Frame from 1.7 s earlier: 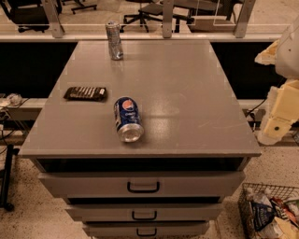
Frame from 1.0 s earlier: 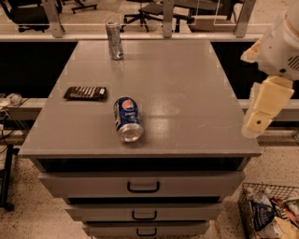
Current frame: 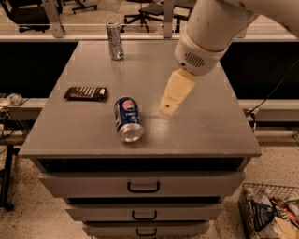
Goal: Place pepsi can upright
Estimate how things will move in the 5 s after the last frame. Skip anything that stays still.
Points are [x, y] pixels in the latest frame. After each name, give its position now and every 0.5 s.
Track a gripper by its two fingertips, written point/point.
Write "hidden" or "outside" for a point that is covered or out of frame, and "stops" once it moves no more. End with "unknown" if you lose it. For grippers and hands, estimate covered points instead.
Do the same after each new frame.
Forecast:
blue Pepsi can: [128, 119] [128, 119] [128, 119] [128, 119] [128, 119] [128, 119] [128, 119] [129, 119] [135, 113] [146, 102] [164, 92]
robot gripper with yellow fingers: [163, 115]/[184, 54] [159, 113]/[184, 54] [146, 114]/[176, 58] [108, 117]/[159, 76] [95, 120]/[155, 89] [93, 122]/[159, 100] [102, 124]/[153, 111] [114, 125]/[146, 117] [120, 117]/[150, 110] [130, 105]/[162, 96] [145, 94]/[177, 83]

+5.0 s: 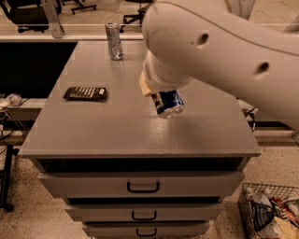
blue Pepsi can: [164, 92] [166, 99] [161, 98] [158, 97] [155, 97] [151, 96] [149, 93] [149, 92] [155, 89] [165, 80] [178, 68]
robot gripper with yellow fingers: [145, 94]/[177, 83] [146, 98]/[176, 87] [140, 97]/[169, 85] [138, 95]/[168, 84] [135, 93]/[166, 85] [133, 91]/[164, 84] [132, 87]/[163, 80] [132, 85]/[163, 78] [139, 82]/[169, 76] [150, 73]/[179, 67] [163, 60]/[192, 56]

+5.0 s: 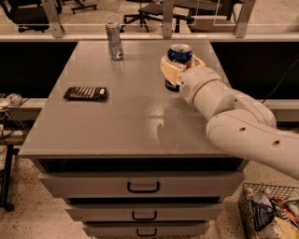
blue Pepsi can: [178, 68] [176, 71] [172, 74] [167, 77] [165, 78] [169, 82] stops
robot gripper with yellow fingers: [163, 60]/[192, 56] [162, 63]/[190, 60] [158, 67]/[186, 63] [154, 70]/[182, 66] [151, 72]/[179, 67] [143, 77]/[183, 63] [142, 80]/[192, 63] [147, 75]/[205, 61] [158, 61]/[218, 53] [161, 55]/[220, 51] [164, 47]/[222, 45]

